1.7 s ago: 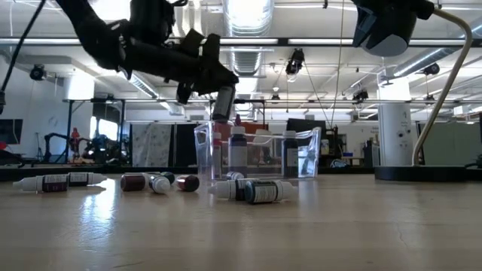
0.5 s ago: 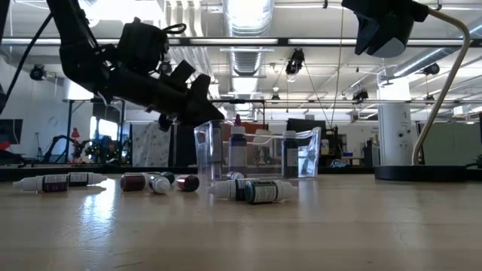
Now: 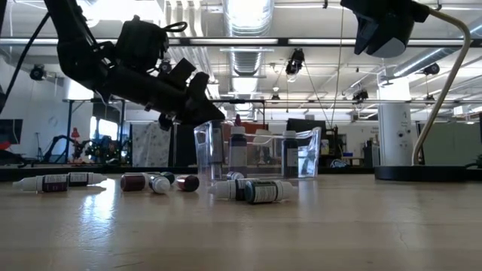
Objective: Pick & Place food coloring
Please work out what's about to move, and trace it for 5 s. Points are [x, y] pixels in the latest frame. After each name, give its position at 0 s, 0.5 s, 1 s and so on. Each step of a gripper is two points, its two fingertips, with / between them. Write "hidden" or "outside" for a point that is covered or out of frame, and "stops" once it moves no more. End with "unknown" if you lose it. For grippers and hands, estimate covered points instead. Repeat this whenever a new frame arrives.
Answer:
large blue-capped bottle: [216, 142] [228, 152] [239, 163] [248, 168] [251, 168] [251, 168] [246, 168] [245, 167] [249, 165] [260, 165] [276, 105]
robot's left gripper: [219, 127]/[224, 125] [217, 133]/[222, 130] [215, 134]/[223, 131] [237, 104]/[245, 100] [262, 93]/[269, 87] [263, 144]/[270, 142] [260, 168]/[267, 168] [253, 165]/[262, 165] [252, 169]/[259, 169] [259, 166]/[263, 166] [285, 97]/[289, 95]
robot's right gripper: [357, 55]/[367, 55] [356, 55]/[367, 55] [356, 55]/[367, 55] [356, 55]/[367, 55] [361, 52]/[372, 54] [378, 53]/[390, 55] [389, 65]/[402, 67] [392, 66]/[405, 68] [392, 66]/[404, 68] [390, 66]/[403, 68] [386, 62]/[399, 64]

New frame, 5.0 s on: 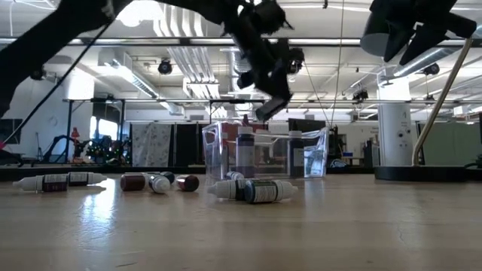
large blue-capped bottle: [276, 105] [266, 109] [256, 91] [194, 91] [154, 119] [135, 143] [137, 153] [137, 153] [141, 151] [130, 151] [133, 151]
robot's left gripper: [285, 97]/[289, 95] [267, 91]/[273, 88] [261, 85]/[267, 83] [188, 73]/[195, 71] [144, 119]/[151, 119] [134, 130]/[142, 131] [138, 137]/[146, 137] [137, 138]/[148, 138] [139, 140]/[150, 140] [125, 144]/[140, 143] [119, 119]/[132, 121]

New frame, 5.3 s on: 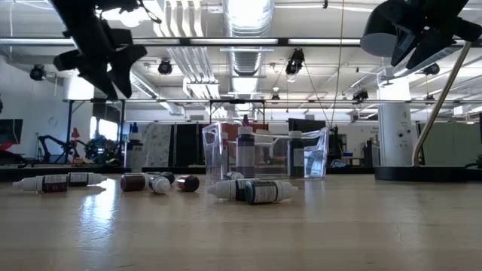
large blue-capped bottle: [134, 151] [134, 151] [134, 151] [134, 151] [134, 151] [134, 151] [133, 150] [144, 137] [205, 90] [234, 117] [234, 133]
robot's left gripper: [118, 96]/[130, 96] [117, 118]/[127, 115] [131, 120]/[140, 117] [127, 138]/[135, 137] [129, 136]/[136, 136] [131, 137]/[138, 137] [130, 141]/[135, 141] [138, 123]/[141, 123] [196, 68]/[199, 66] [230, 110]/[232, 109] [222, 120]/[224, 120]

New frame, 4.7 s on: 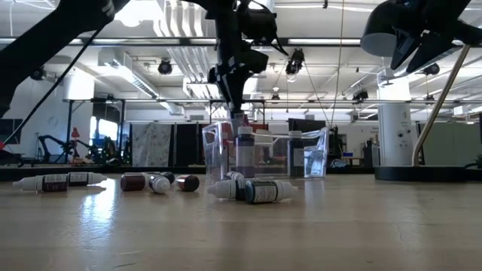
large blue-capped bottle: [238, 126] [230, 139] [225, 148] stops
robot's left gripper: [232, 109]/[235, 109] [221, 128]/[223, 128] [220, 136]/[223, 136] [220, 136]/[224, 136] [220, 135]/[223, 135] [223, 131]/[227, 131] [228, 125]/[233, 126] [224, 123]/[235, 122] [196, 54]/[208, 51] [157, 33]/[168, 21] [95, 102]/[97, 77]
robot's right gripper: [393, 70]/[406, 72] [397, 77]/[410, 79] [397, 78]/[410, 79] [398, 78]/[411, 79] [398, 78]/[411, 80] [397, 78]/[410, 79] [396, 78]/[409, 79] stops

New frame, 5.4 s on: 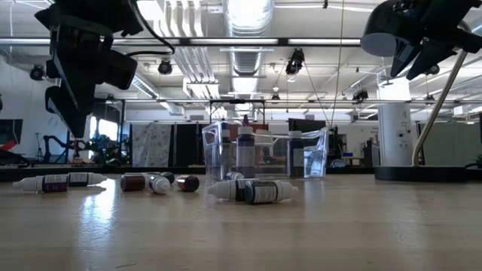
small dark dropper bottle: [87, 179] [87, 179] [87, 179] [87, 179] [115, 156] [162, 117] [209, 78] [256, 140] [271, 163] [276, 172] [276, 172]
robot's left gripper: [80, 134]/[85, 113] [82, 134]/[86, 113] [96, 141]/[102, 129] [88, 171]/[90, 171] [82, 190]/[82, 194] [106, 181]/[107, 182] [214, 80]/[216, 78] [262, 96]/[269, 92] [196, 76]/[192, 68] [92, 121]/[85, 112] [67, 160]/[60, 156]

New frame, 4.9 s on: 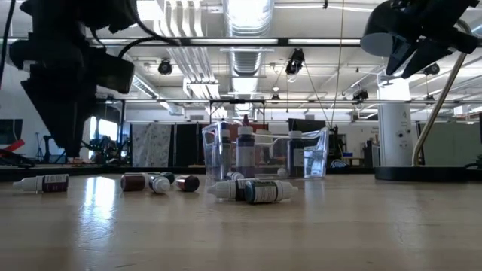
small maroon dropper bottle: [42, 184] [42, 184] [42, 184] [42, 184] [45, 183] [51, 182] [92, 149] [157, 95] [219, 60] [265, 102] [264, 172]
robot's left gripper: [73, 155]/[66, 150] [65, 161]/[60, 156] [67, 160]/[60, 156] [40, 164]/[34, 159] [50, 175]/[47, 172] [37, 202]/[33, 207] [44, 207]/[44, 208] [100, 144]/[100, 143] [229, 59]/[230, 57] [261, 106]/[264, 104] [248, 96]/[253, 93]
robot's right gripper: [388, 75]/[401, 78] [363, 61]/[376, 68] [347, 46]/[359, 57] [345, 59]/[354, 69] [358, 74]/[364, 85] [368, 105]/[373, 113] [344, 89]/[356, 98] [315, 27]/[325, 40] [316, 29]/[326, 40] [331, 33]/[341, 44] [337, 38]/[346, 48]

